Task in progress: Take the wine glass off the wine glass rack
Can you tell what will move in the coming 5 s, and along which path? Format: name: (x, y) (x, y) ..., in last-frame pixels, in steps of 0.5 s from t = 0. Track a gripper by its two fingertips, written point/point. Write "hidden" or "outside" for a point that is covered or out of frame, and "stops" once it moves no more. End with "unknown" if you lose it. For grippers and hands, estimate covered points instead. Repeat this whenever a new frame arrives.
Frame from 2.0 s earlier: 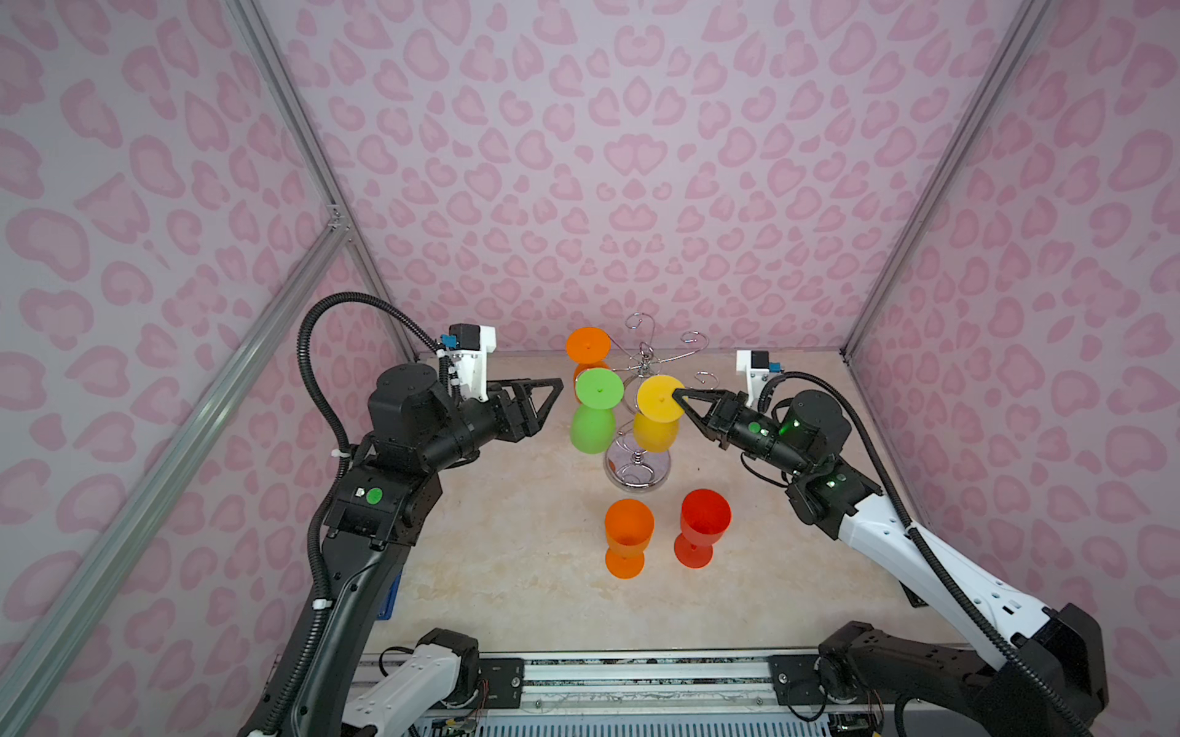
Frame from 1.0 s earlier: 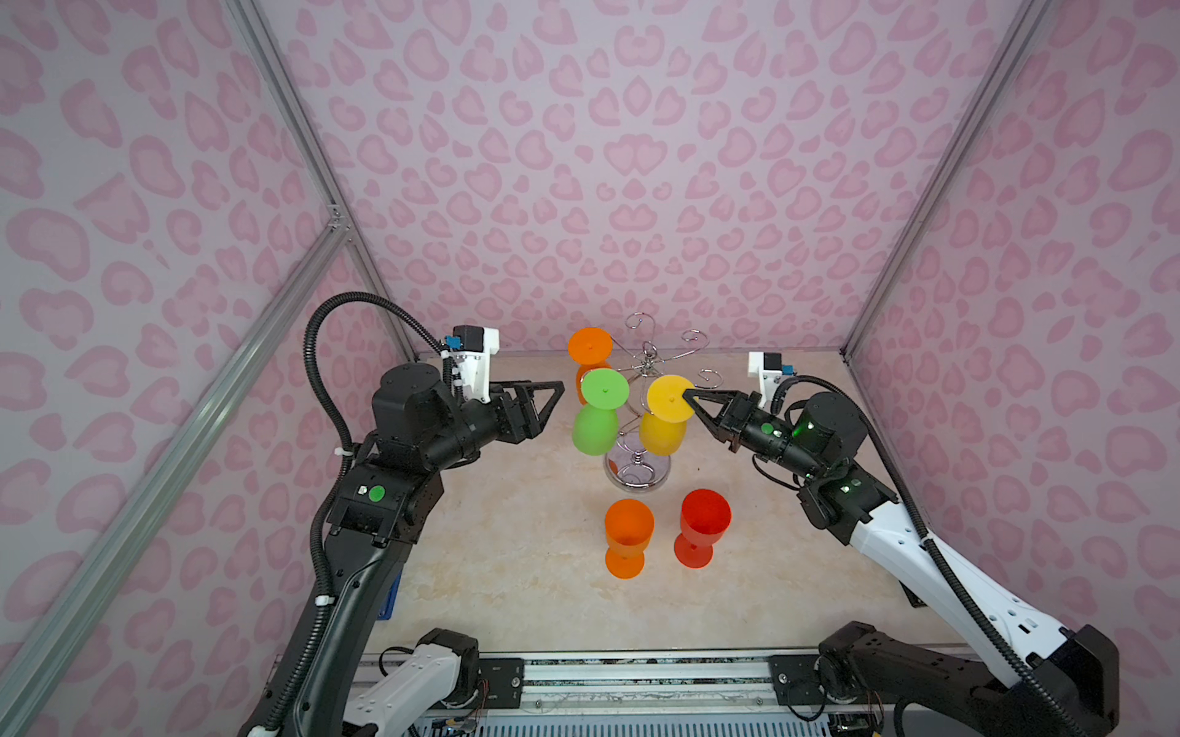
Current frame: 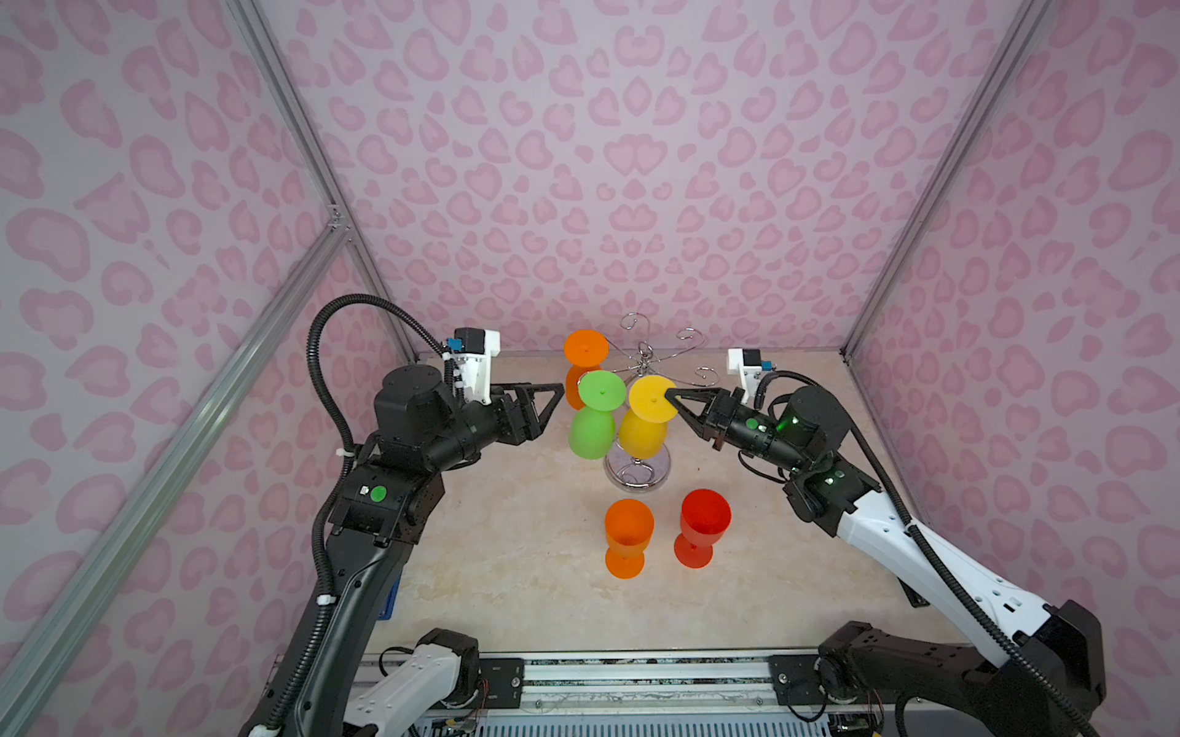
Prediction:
yellow plastic wine glass: (647, 418) (642, 413) (651, 405) (674, 401) (735, 408) (822, 371) (774, 316) (689, 323) (681, 338) (676, 342) (662, 342)
robot's left gripper: (532, 387)/(562, 388) (532, 389)/(561, 390) (532, 389)/(561, 392) (532, 390)/(562, 392) (532, 390)/(562, 392) (541, 383)/(568, 389) (585, 343)/(596, 359) (624, 337)/(627, 360) (633, 336)/(635, 357) (638, 367)/(637, 369) (632, 362)/(632, 364)
robot's right gripper: (666, 394)/(666, 394) (659, 388)/(659, 388) (669, 379)/(669, 379) (692, 373)/(692, 373) (749, 388)/(749, 389) (856, 365)/(856, 365) (834, 322)/(834, 322) (763, 326)/(762, 326) (755, 342)/(754, 342) (761, 328)/(761, 328) (784, 338)/(766, 338)

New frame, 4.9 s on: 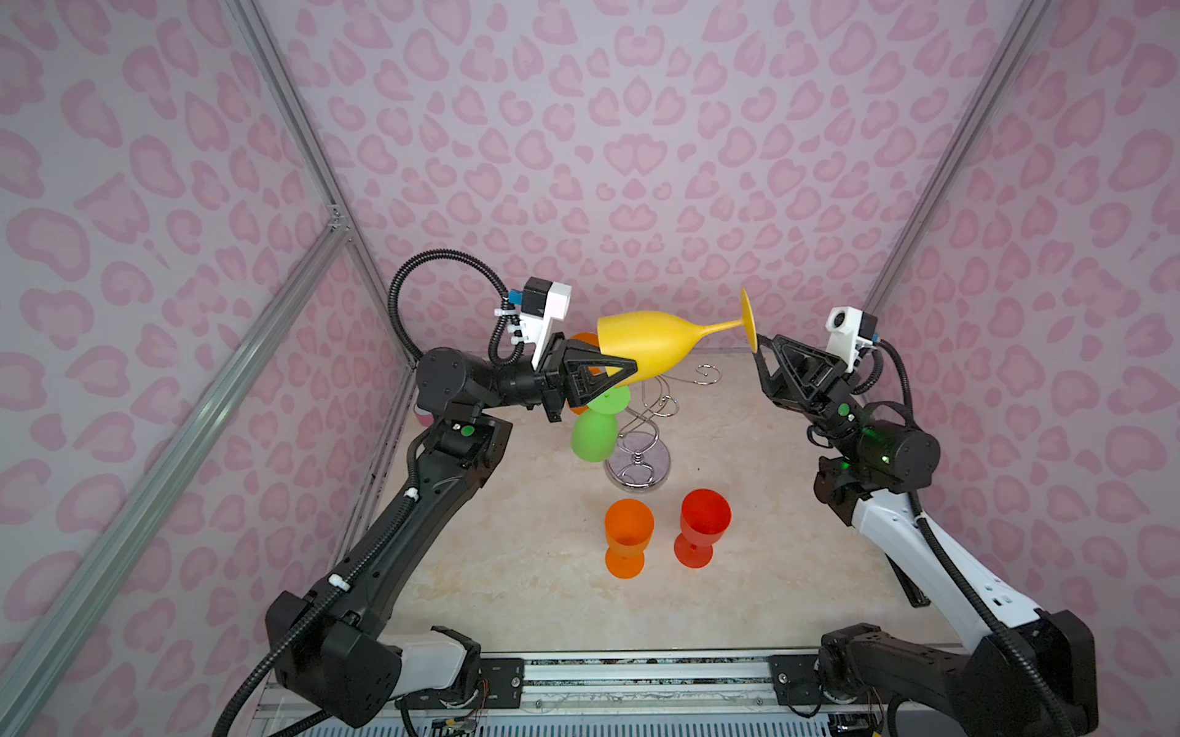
yellow plastic wine glass: (671, 339) (605, 359) (525, 427) (505, 497) (516, 514) (525, 521) (541, 518) (544, 523) (550, 521) stops
robot's left gripper: (634, 364)/(634, 366) (596, 372)/(597, 374) (506, 468)/(508, 471) (495, 526)/(497, 528) (511, 536)/(513, 537) (533, 527)/(535, 528) (558, 517)/(560, 517) (562, 526)/(564, 526) (555, 525)/(574, 531) (546, 507)/(580, 516) (531, 462)/(565, 466)
robot's right gripper: (777, 338)/(757, 338) (808, 362)/(818, 366) (810, 393)/(823, 400) (812, 399)/(824, 407) (813, 405)/(825, 413) (808, 411)/(820, 419) stops

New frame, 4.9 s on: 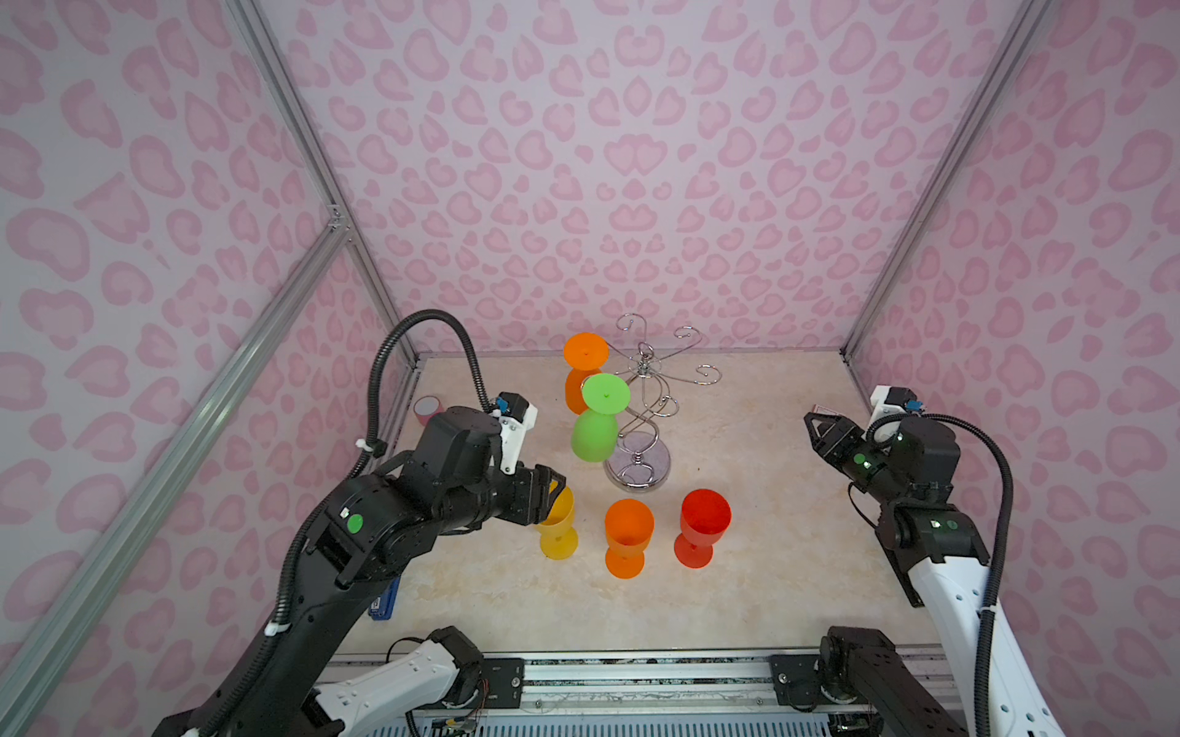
green plastic wine glass: (599, 418) (599, 418) (599, 418) (599, 418) (599, 419) (596, 424) (600, 405) (596, 402) (590, 403) (590, 397) (590, 392)
robot's left gripper: (529, 473)/(564, 480) (574, 421)/(592, 412) (579, 411)/(593, 397) (589, 412)/(600, 399) (596, 408)/(604, 397) (600, 405)/(604, 400) (601, 400)/(602, 399) (594, 399)/(595, 398) (587, 399)/(587, 397) (583, 390)/(584, 389) (584, 384)/(585, 383)

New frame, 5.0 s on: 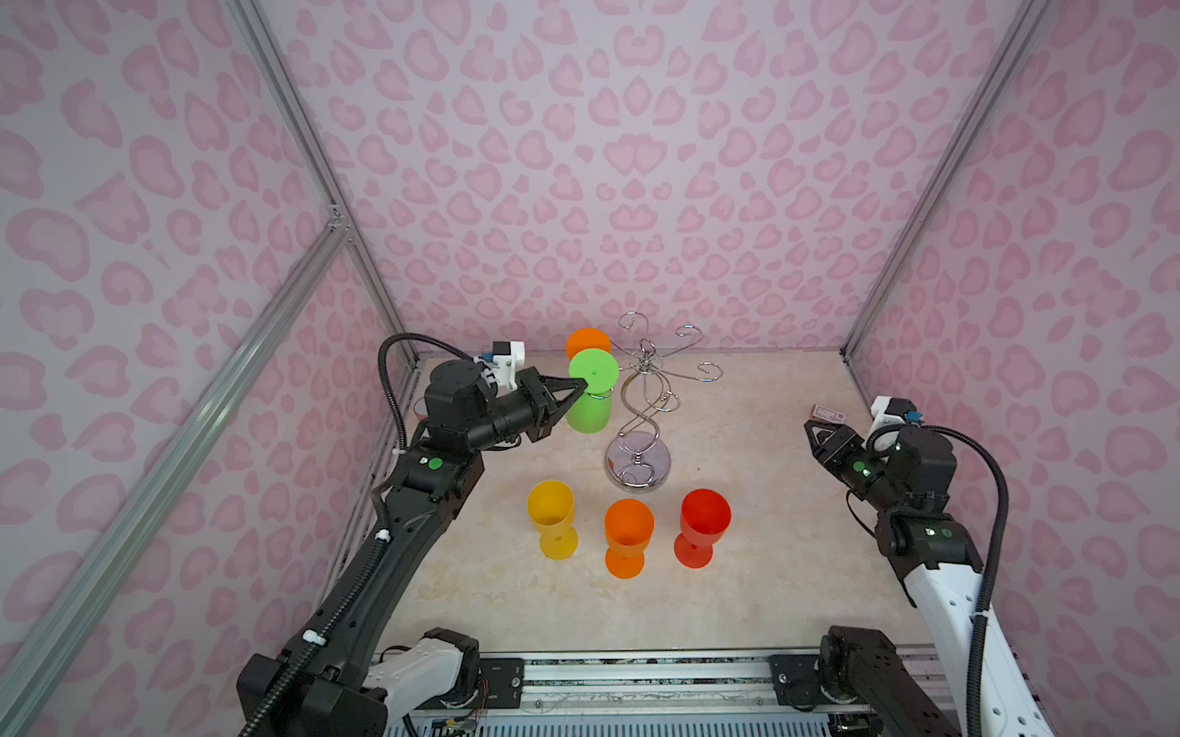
green plastic wine glass: (590, 392) (600, 391) (609, 391) (611, 392) (615, 396) (622, 404) (621, 407) (617, 413) (610, 400) (637, 365) (681, 339)
robot's left gripper: (584, 384)/(585, 383) (592, 382)/(593, 380) (607, 383)/(607, 382) (608, 384)/(609, 382) (612, 385)/(613, 384) (617, 393)/(617, 391) (611, 399)/(611, 397) (602, 411)/(603, 410) (586, 414)/(586, 413) (591, 383)/(590, 383) (637, 362)/(635, 362)
robot's right gripper: (807, 423)/(818, 432) (809, 424)/(819, 433) (810, 425)/(820, 434) (810, 425)/(820, 434) (810, 425)/(820, 434) (809, 425)/(819, 435) (809, 425)/(819, 435) (809, 426)/(819, 436) (809, 422)/(818, 431) (797, 377)/(797, 381) (789, 343)/(772, 334)

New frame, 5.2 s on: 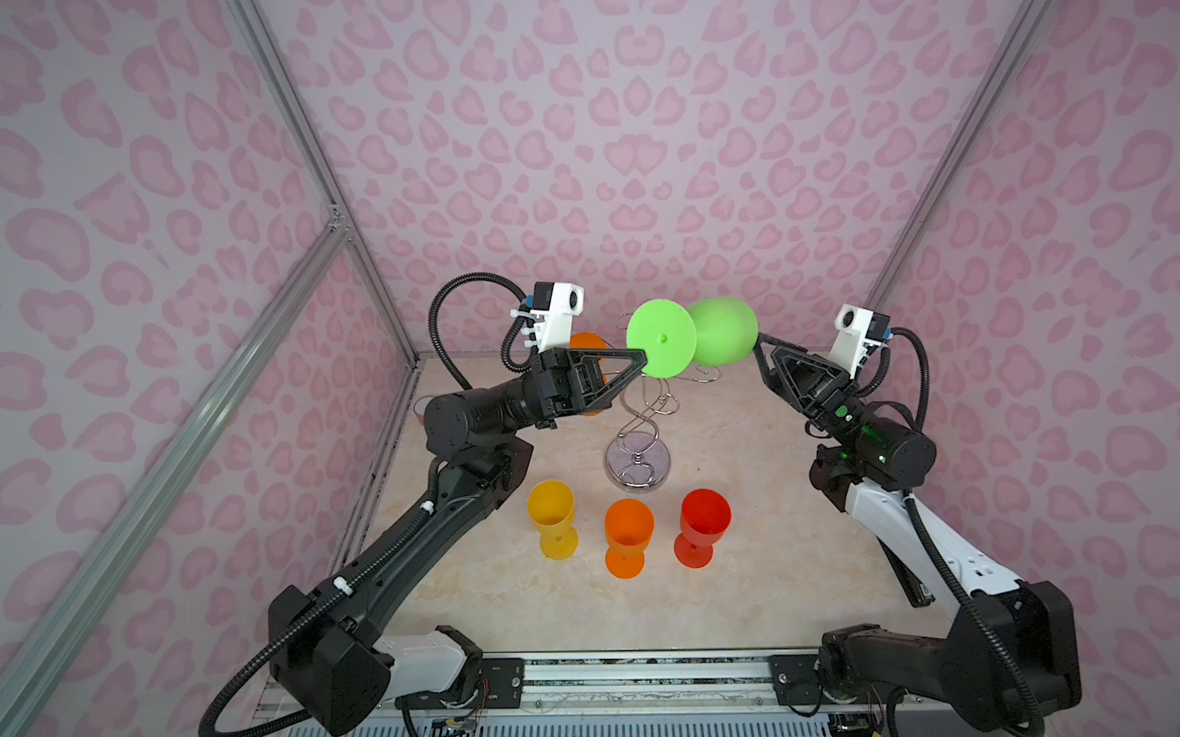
green plastic wine glass: (697, 333) (710, 335) (714, 339) (758, 328) (832, 334) (798, 412) (736, 449) (723, 456) (712, 450) stops
robot's left gripper: (647, 359)/(645, 359) (655, 357)/(653, 356) (648, 346)/(646, 345) (667, 356)/(641, 351) (676, 378)/(660, 389) (623, 370)/(640, 388) (593, 393)/(616, 411) (592, 399)/(615, 416) (593, 400)/(616, 417) (583, 395)/(607, 409) (539, 368)/(550, 356)
robot's right gripper: (777, 349)/(756, 337) (760, 356)/(744, 346) (760, 368)/(758, 365) (789, 361)/(789, 361) (874, 336)/(875, 336) (781, 419)/(781, 419) (724, 441)/(725, 441) (713, 448)/(714, 447) (704, 437)/(717, 437) (718, 425)/(735, 425) (783, 417)/(801, 420)

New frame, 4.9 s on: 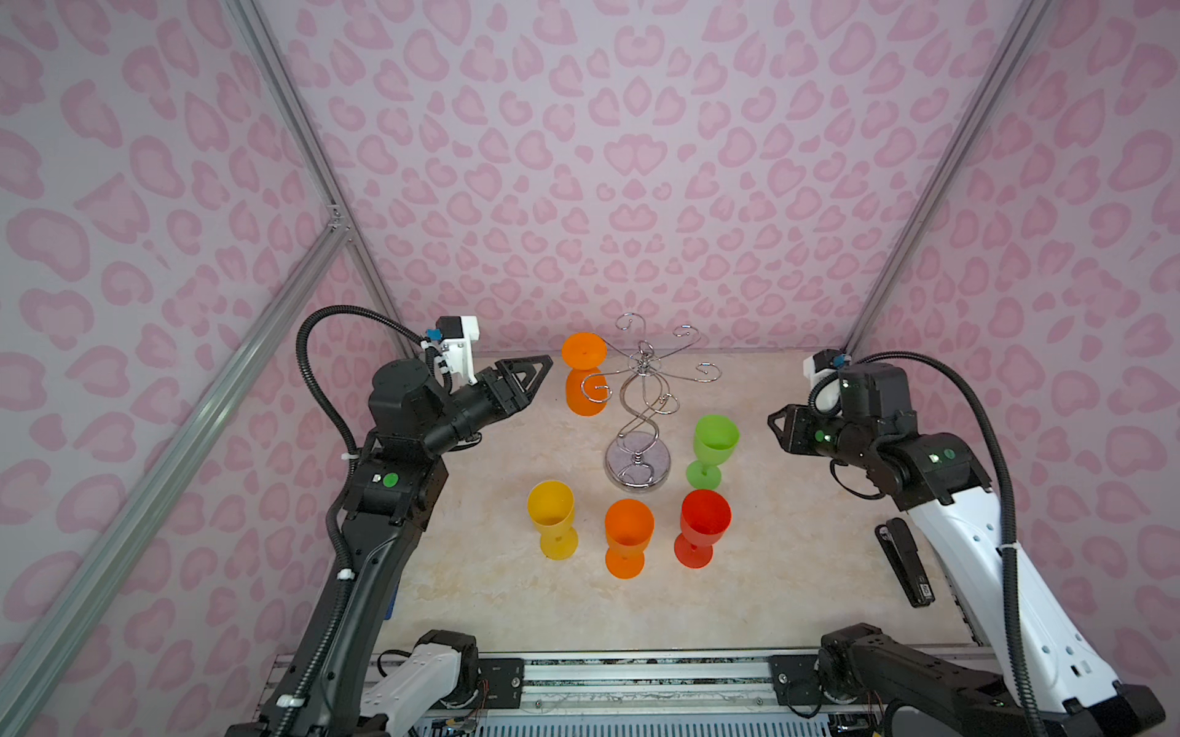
robot's left gripper: (535, 368)/(551, 360) (554, 370)/(561, 353) (565, 375)/(573, 358) (575, 367)/(579, 357) (578, 360)/(579, 357) (578, 356)/(578, 355) (569, 350)/(570, 349) (572, 341)/(572, 340) (590, 337)/(590, 336) (588, 353)/(589, 351) (587, 363)/(587, 362)
robot's right gripper: (770, 420)/(788, 421) (795, 423)/(812, 427) (792, 423)/(809, 427) (791, 425)/(808, 429) (791, 427)/(807, 431) (790, 427)/(805, 431) (788, 427)/(803, 431) stops

